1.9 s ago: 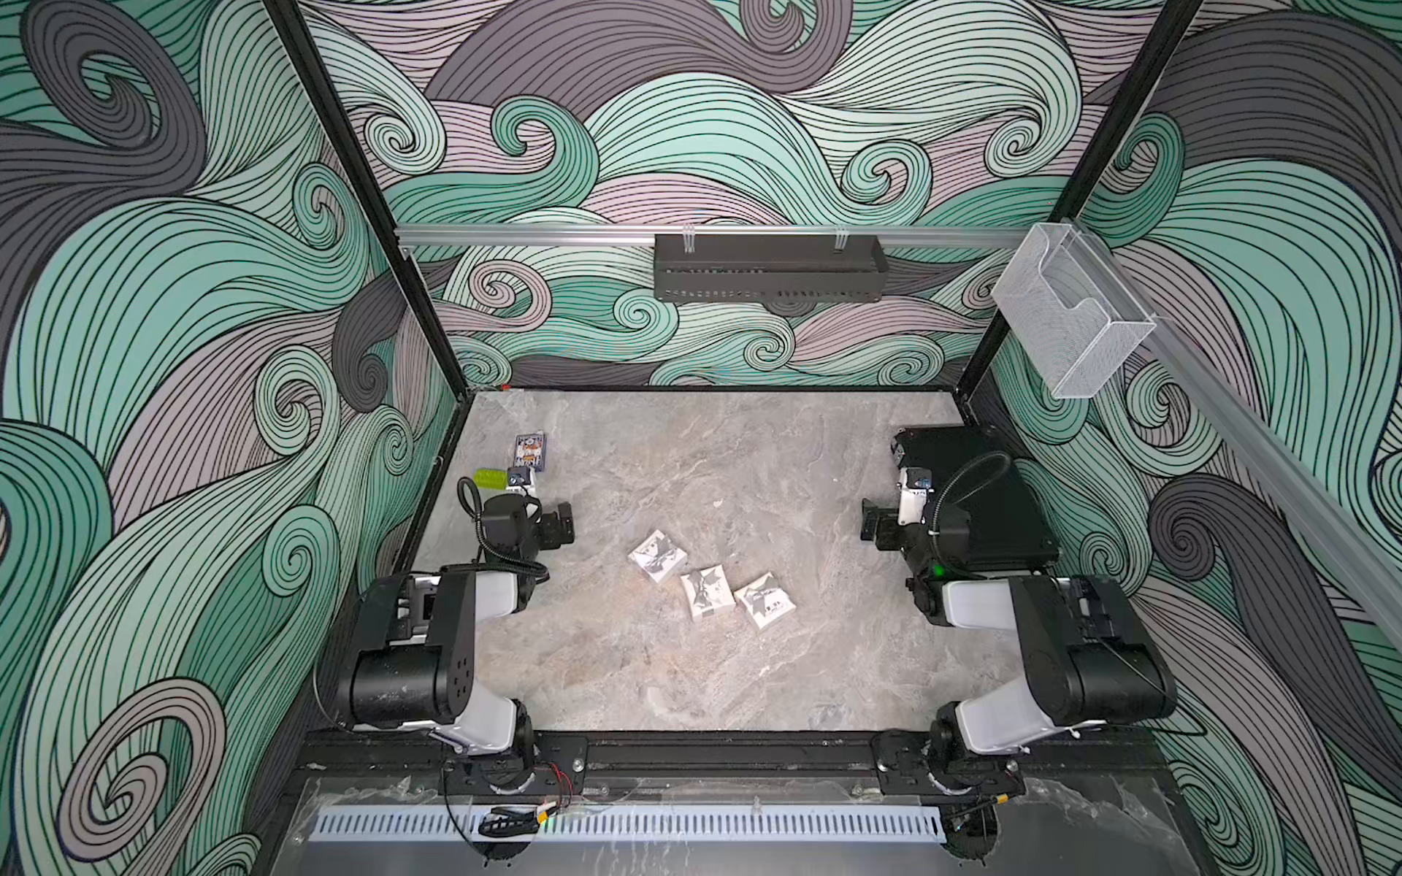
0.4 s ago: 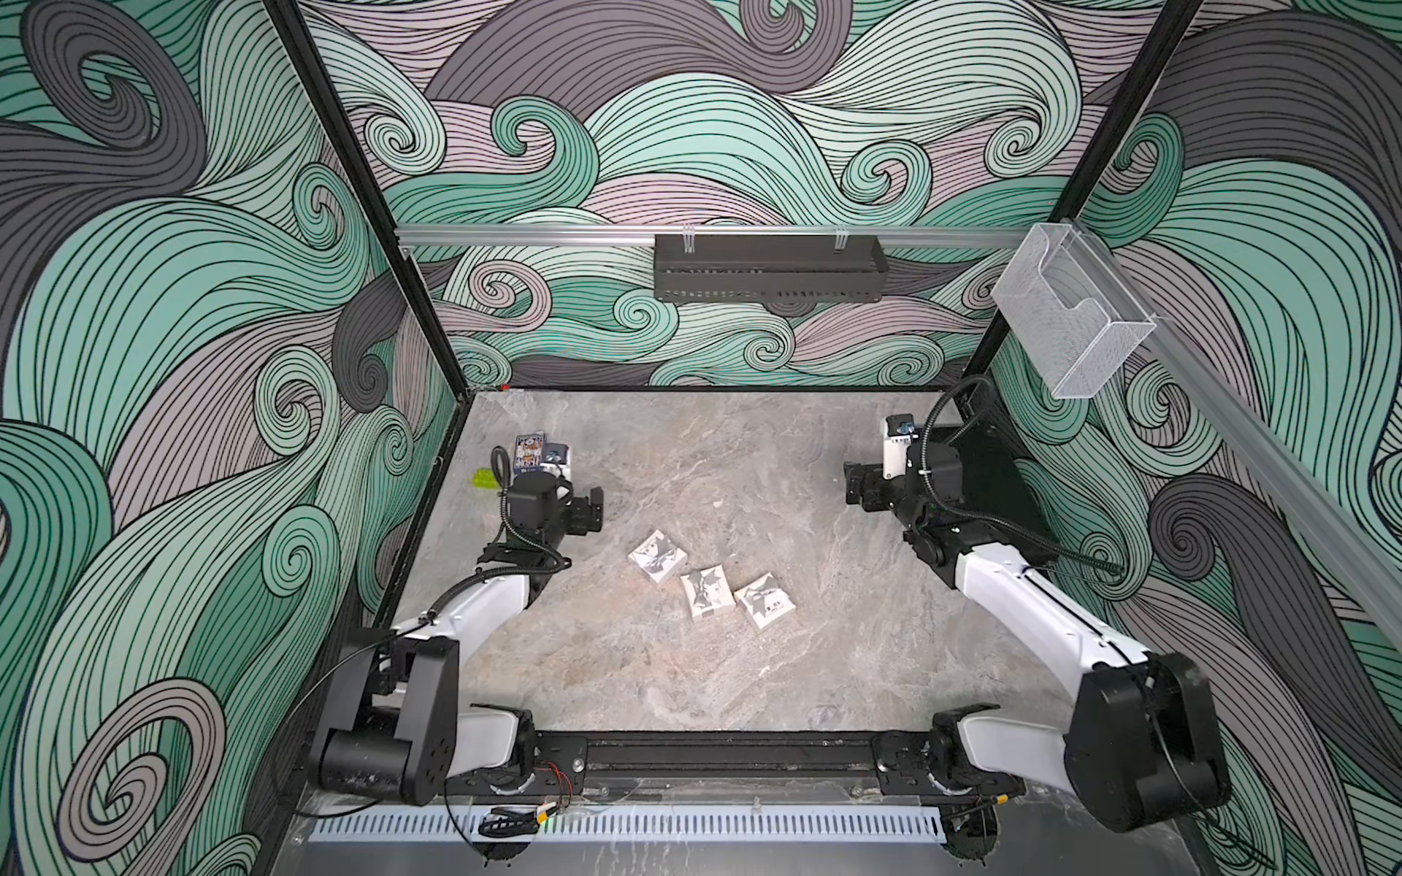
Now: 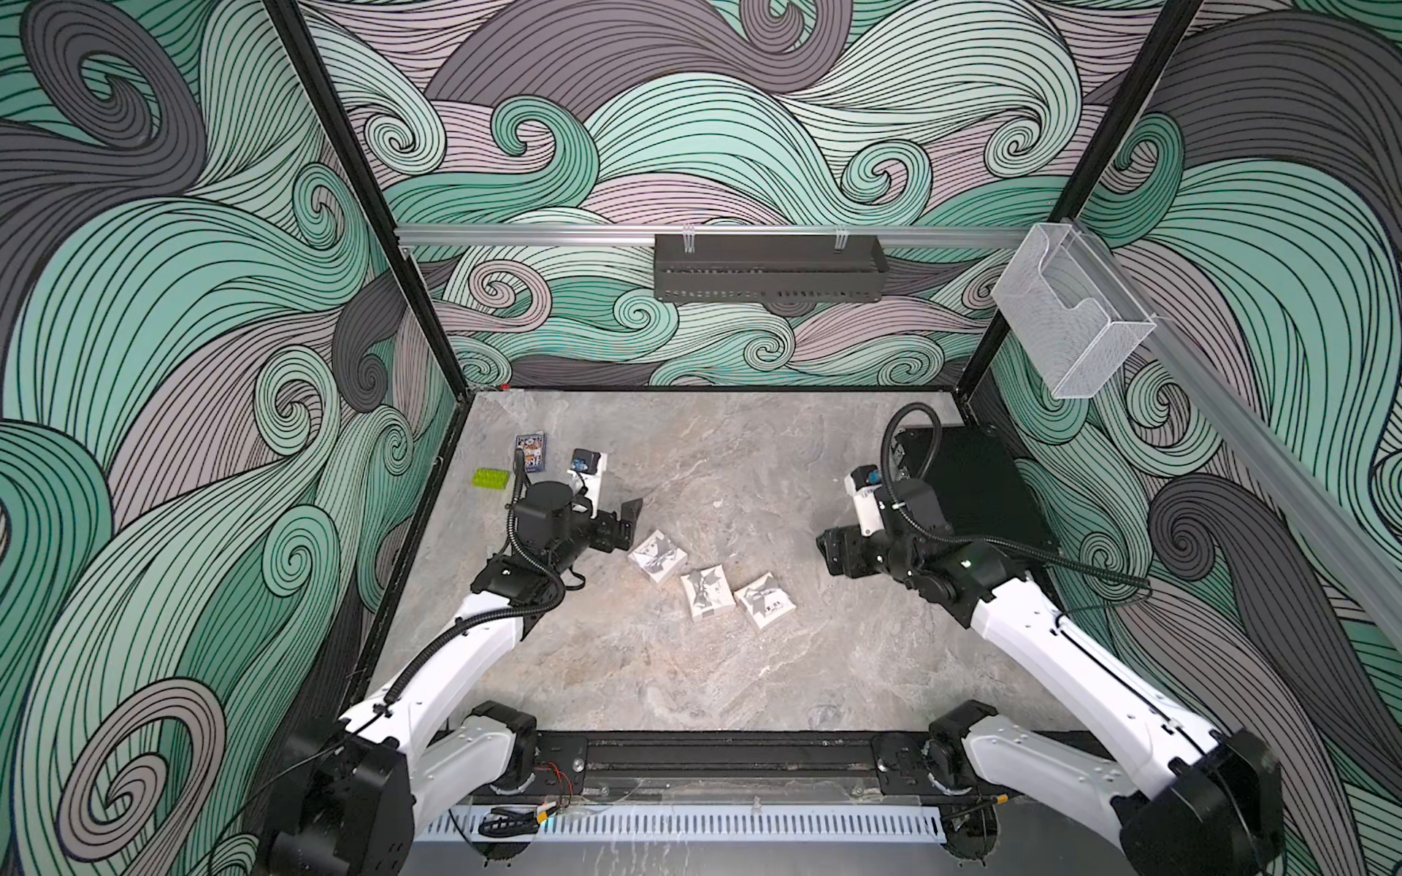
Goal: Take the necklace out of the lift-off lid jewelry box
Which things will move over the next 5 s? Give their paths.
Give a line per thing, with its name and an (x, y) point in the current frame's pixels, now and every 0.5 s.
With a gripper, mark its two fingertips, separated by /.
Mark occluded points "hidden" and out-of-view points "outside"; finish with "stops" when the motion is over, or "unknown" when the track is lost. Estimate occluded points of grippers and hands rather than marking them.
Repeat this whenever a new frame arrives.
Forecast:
white box lid with bow: (765, 598) (765, 598) (765, 598) (765, 598) (765, 593) (768, 568) (766, 559) stops
white jewelry box base: (765, 602) (765, 602) (765, 602) (765, 602) (765, 597) (765, 573) (761, 563) (754, 563) stops
robot's left gripper: (591, 489)/(641, 504) (628, 540)/(672, 565) (639, 551)/(682, 579) (637, 552)/(681, 580) (637, 553)/(680, 582) (653, 567)/(691, 597) (691, 552)/(714, 589) (710, 546)/(724, 585) (730, 551)/(738, 593) (737, 551)/(744, 588) (738, 548)/(746, 582)
robot's right gripper: (818, 544)/(861, 536) (790, 638)/(836, 616) (764, 634)/(806, 605) (753, 630)/(792, 600) (749, 620)/(784, 595) (756, 591)/(785, 577) (761, 564)/(778, 553) (762, 564)/(763, 547) (757, 580)/(751, 557) stops

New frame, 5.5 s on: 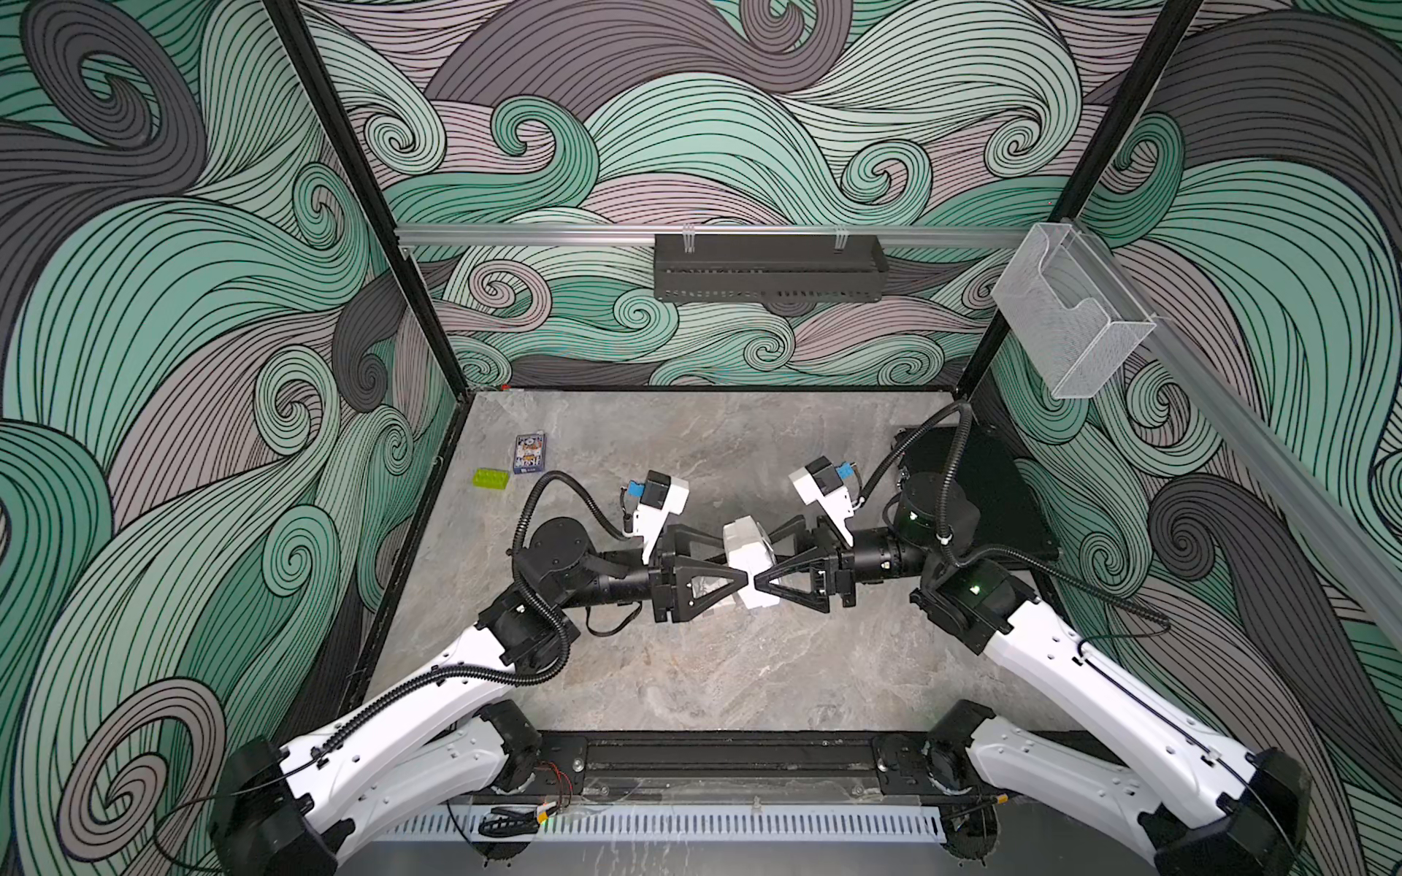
white box lid with bow: (758, 561) (793, 541) (813, 561) (824, 589) (824, 589) (824, 589) (824, 589) (824, 589) (824, 589) hidden hidden
white jewelry box base: (747, 563) (738, 558) (738, 563) (738, 565) (743, 587) (747, 596) (749, 596) (749, 589) (757, 566) (766, 566) (773, 590)
gray foam insert: hidden hidden hidden hidden hidden hidden hidden hidden (773, 552) (774, 566) (775, 590)
robot's left gripper: (739, 549)/(745, 574) (729, 544)/(737, 570) (727, 551)/(736, 576) (727, 554)/(737, 579) (735, 573)/(738, 602) (742, 578)/(741, 611) (744, 578)/(744, 611) (746, 577)/(745, 609) (733, 562)/(744, 608) (669, 547)/(709, 577) (666, 564)/(705, 590)
robot's right gripper: (755, 582)/(747, 555) (786, 560)/(787, 537) (804, 574)/(836, 574) (808, 589)/(849, 589) (789, 540)/(796, 535) (772, 587)/(770, 578) (762, 589)/(761, 583) (756, 584)/(756, 583) (764, 565)/(764, 564) (799, 575)/(800, 574) (801, 602)/(802, 602)

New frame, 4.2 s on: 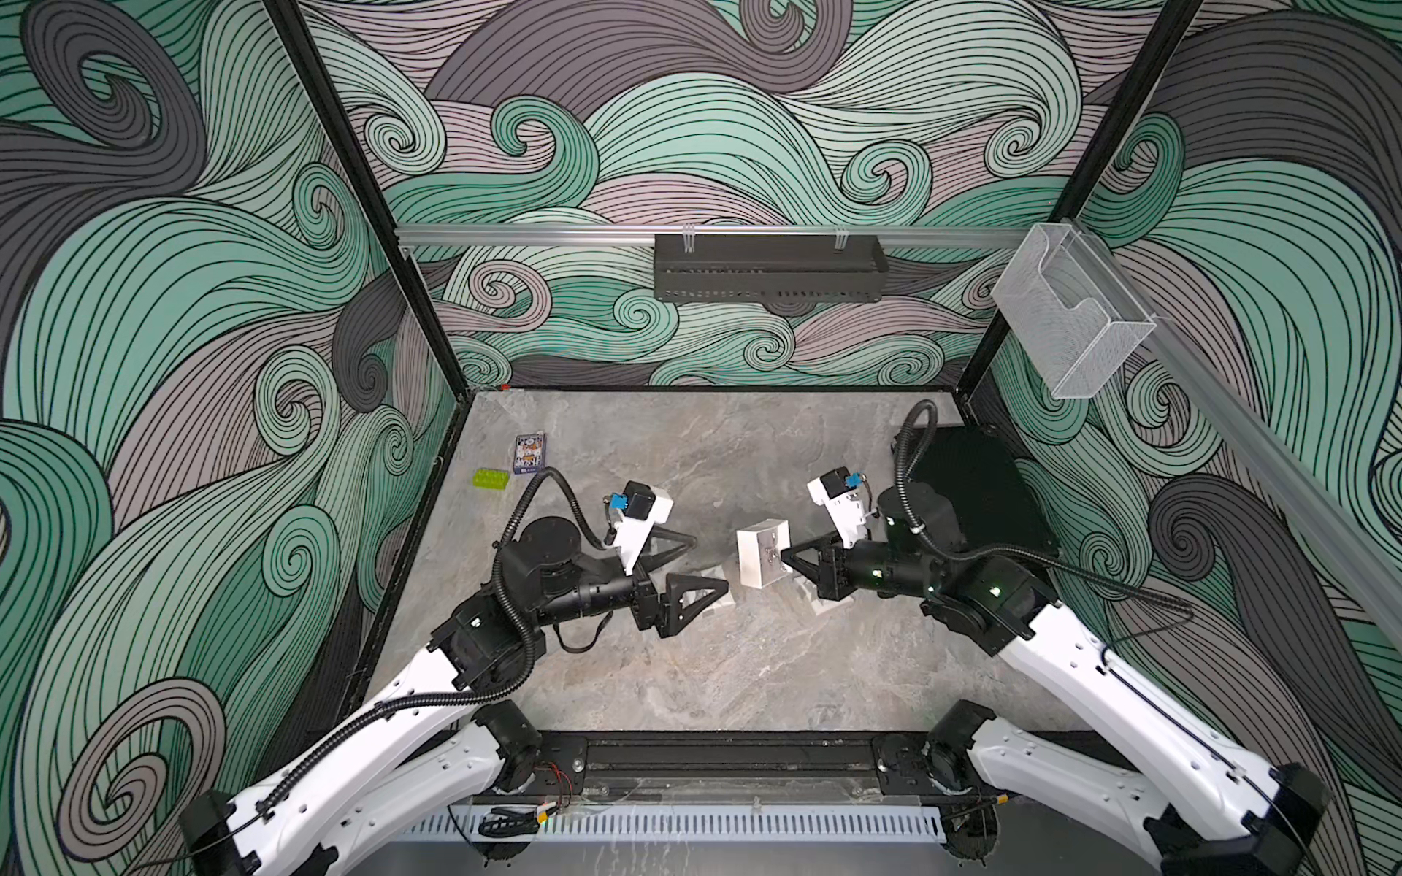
white jewelry box base: (762, 552) (769, 576) (775, 600) (775, 600) (775, 600) (773, 600) (768, 600) (766, 600) (765, 600) (756, 597) (749, 593)
gray foam insert: (773, 552) (774, 576) (775, 600) (775, 600) (775, 600) (773, 600) (768, 600) (766, 600) (765, 600) (762, 594) (760, 585)
robot's left gripper: (695, 541)/(725, 583) (666, 551)/(707, 578) (669, 568)/(707, 594) (673, 572)/(709, 596) (673, 571)/(710, 595) (672, 570)/(709, 594) (671, 572)/(707, 595) (673, 574)/(708, 597) (673, 581)/(708, 603) (679, 595)/(711, 614) (700, 592)/(730, 612)
robot's right gripper: (784, 555)/(784, 555) (804, 593)/(805, 593) (798, 606)/(800, 606) (786, 607)/(802, 602) (778, 608)/(799, 603) (765, 607)/(787, 600) (758, 605)/(777, 593) (759, 610)/(778, 597) (761, 604)/(768, 600) (759, 595)/(761, 594) (761, 585)/(764, 584)

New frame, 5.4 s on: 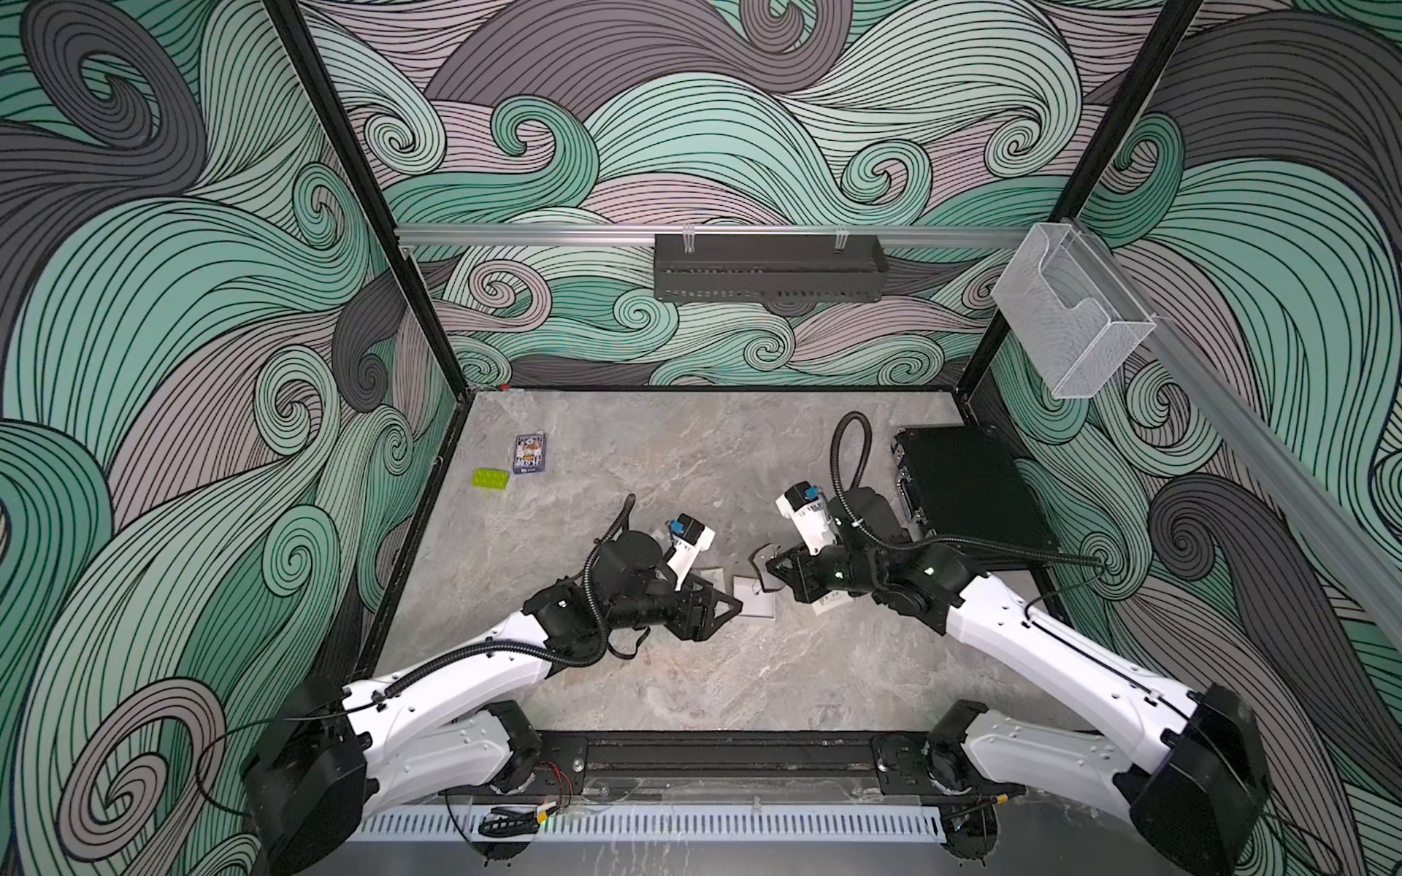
gray foam insert: (769, 565) (771, 556) (769, 554) (763, 551) (755, 551) (742, 562) (727, 550) (731, 542) (734, 544) (738, 549) (740, 559)
robot's left gripper: (714, 589)/(741, 607) (736, 573)/(757, 585) (753, 571)/(772, 579) (764, 572)/(770, 574) (752, 571)/(754, 572) (738, 586)/(740, 588) (717, 570)/(719, 573) stops

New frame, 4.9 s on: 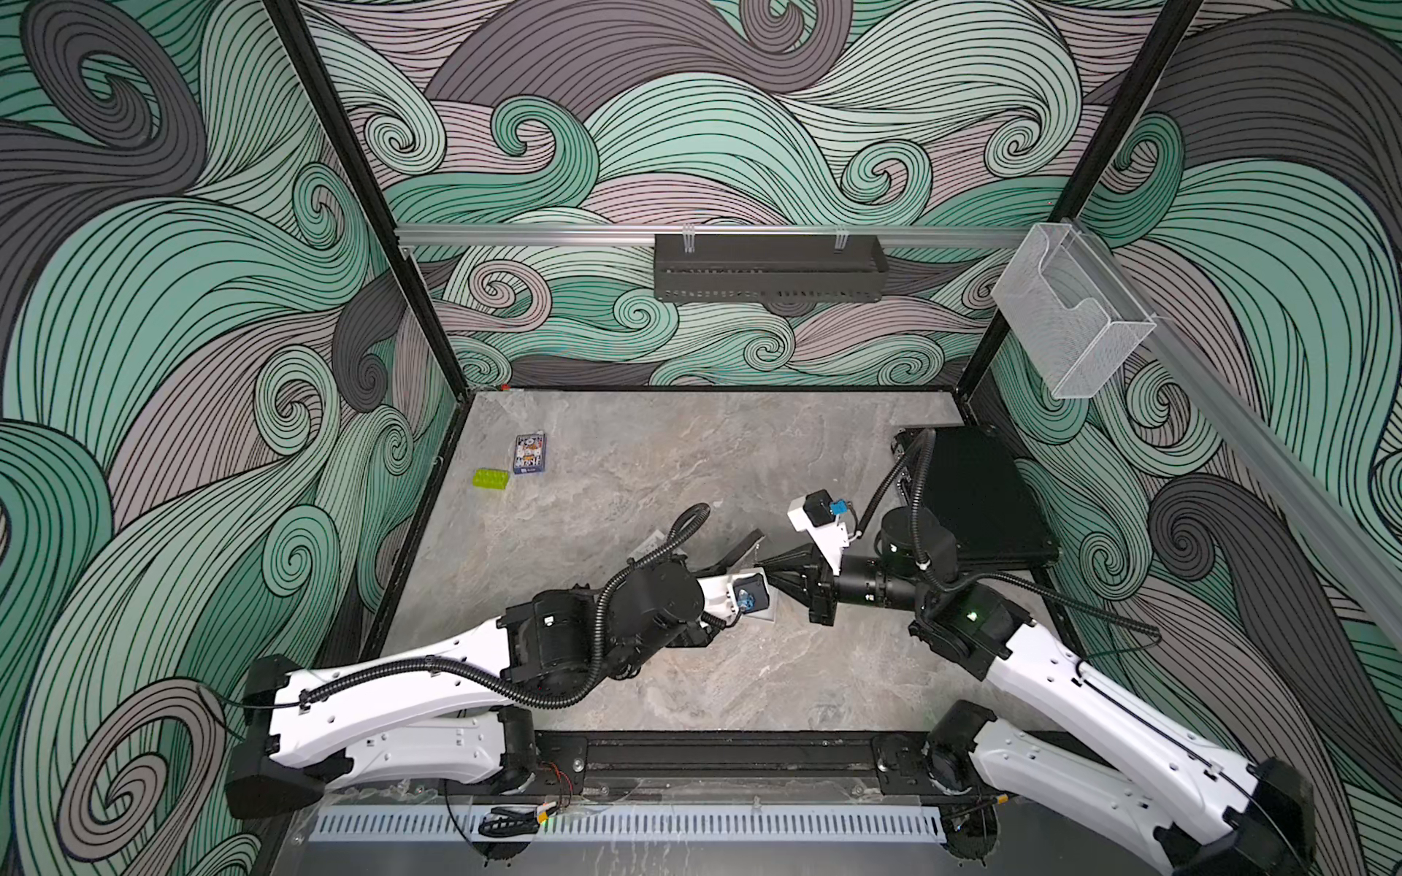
gray foam insert: (740, 552) (736, 587) (754, 624) (738, 607) (721, 584) (709, 570) (708, 569) (709, 571) (698, 551) (712, 546) (739, 563)
thin silver necklace: (754, 563) (771, 558) (762, 504) (756, 488) (734, 480) (715, 468) stops
robot's left gripper: (717, 568)/(718, 572) (716, 609)/(717, 613) (731, 650)/(732, 654) (721, 636)/(722, 639) (707, 613)/(709, 616) (699, 608)/(702, 611) (697, 609)/(699, 612) (700, 611)/(702, 614) (704, 599)/(707, 602) (697, 570)/(699, 572) (728, 589)/(729, 592)
robot's right gripper: (755, 571)/(756, 570) (779, 549)/(780, 548) (768, 492)/(768, 492) (761, 474)/(761, 474) (722, 461)/(723, 460) (709, 409)/(710, 409) (794, 455)/(795, 456) (844, 486)/(845, 486) (834, 486)/(861, 490) (779, 521)/(791, 516) (760, 546)/(760, 533)

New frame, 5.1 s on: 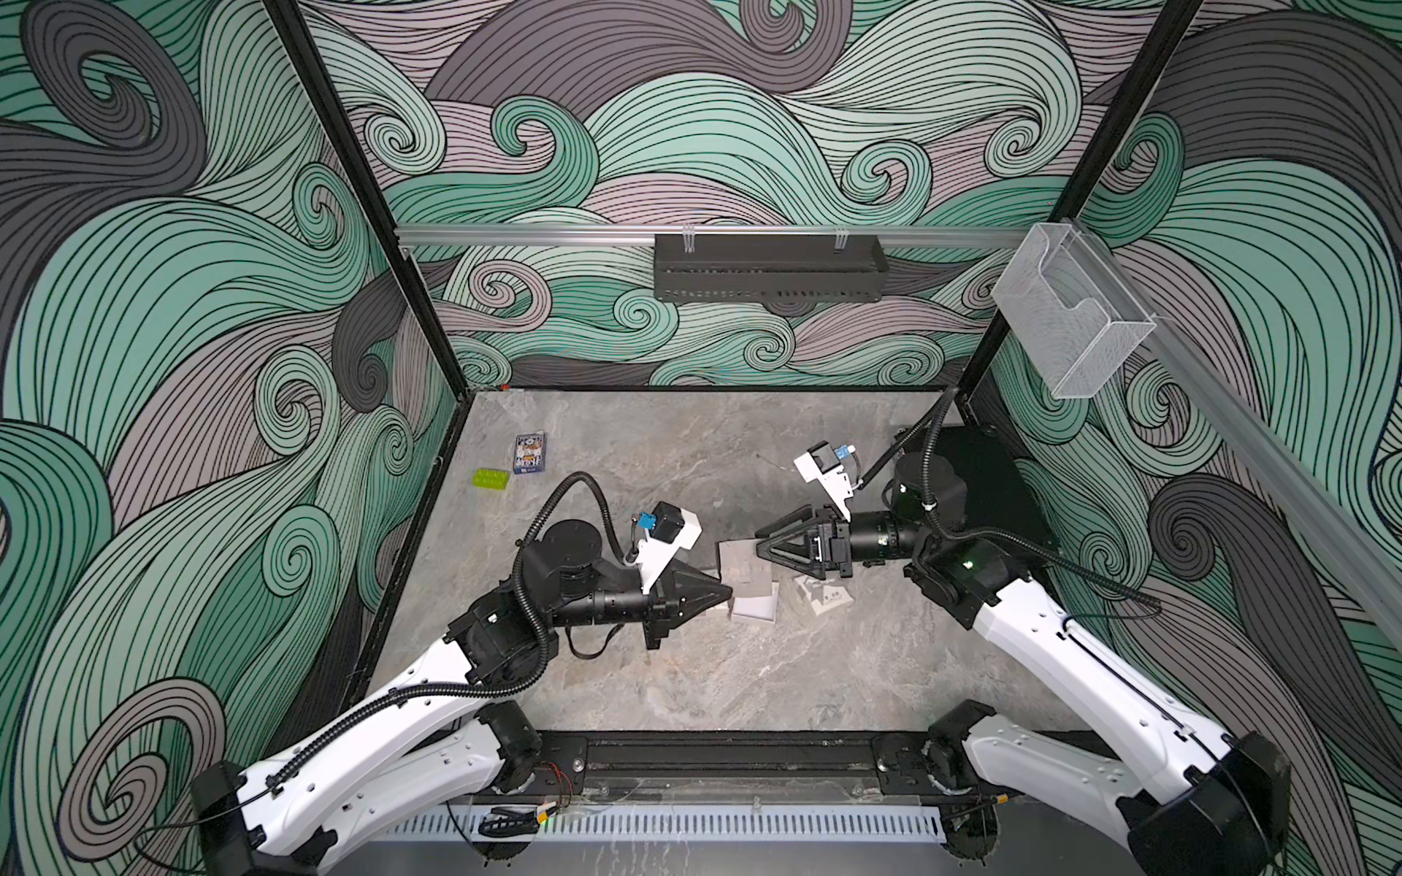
gray foam insert: (745, 567) (751, 567) (755, 574) (759, 580) (762, 587) (759, 578) (758, 585) (749, 591) (747, 600) (756, 607) (765, 613)
robot's left gripper: (729, 589)/(730, 592) (732, 585)/(733, 588) (700, 570)/(723, 596) (670, 561)/(702, 585) (665, 567)/(697, 590) stops
robot's right gripper: (758, 549)/(757, 538) (761, 560)/(761, 559) (771, 567)/(772, 567) (781, 596)/(782, 596) (774, 585)/(775, 585) (769, 573)/(770, 573) (773, 582)/(774, 582) (761, 593)/(762, 593) (758, 600)/(759, 600) (754, 607)/(773, 600) (766, 597)/(771, 595)

